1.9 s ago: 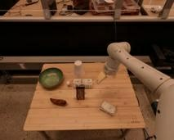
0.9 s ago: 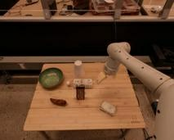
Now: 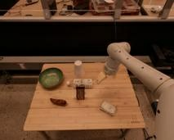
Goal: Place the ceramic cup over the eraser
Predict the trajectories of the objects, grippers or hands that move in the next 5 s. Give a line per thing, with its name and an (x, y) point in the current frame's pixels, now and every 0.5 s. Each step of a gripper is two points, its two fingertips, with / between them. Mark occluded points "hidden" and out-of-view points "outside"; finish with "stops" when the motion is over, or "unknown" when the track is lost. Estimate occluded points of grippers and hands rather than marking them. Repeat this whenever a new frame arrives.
robot's right gripper: (111, 78)/(98, 84) (109, 69)/(96, 75) (101, 59)/(91, 69) (98, 58)/(90, 69) (89, 59)/(82, 70) (86, 53)/(78, 63) (86, 53)/(77, 62) (86, 54)/(76, 62) (85, 54)/(74, 62) (89, 58)/(76, 63) (89, 61)/(74, 64)

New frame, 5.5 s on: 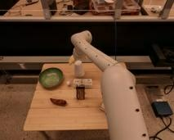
white ceramic cup: (79, 69) (79, 69) (79, 69) (79, 69) (79, 69) (78, 69) (78, 69) (77, 65) (77, 67) (77, 68) (75, 73)
robot's right gripper: (85, 61)/(70, 65) (85, 63)/(71, 67) (85, 64)/(71, 68) (84, 64)/(70, 67) (80, 65)/(73, 67) (80, 66)/(74, 67) (76, 64)/(75, 65) (75, 62)/(74, 62) (76, 63)/(75, 64) (75, 63)/(74, 64) (70, 67)/(69, 67)

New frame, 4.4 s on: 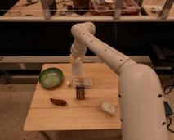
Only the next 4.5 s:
white ceramic cup: (77, 67) (75, 72) (78, 77) (81, 83) (81, 87) (81, 92) (80, 96) (79, 98) (79, 97) (79, 96)
robot's right gripper: (75, 63)/(74, 64) (70, 64)/(69, 64) (76, 71)/(75, 71) (80, 78)/(79, 78) (80, 81)/(79, 82) (80, 85)/(79, 86) (79, 91)/(76, 93) (82, 89)/(71, 97) (81, 88)/(67, 97) (81, 86)/(66, 93)

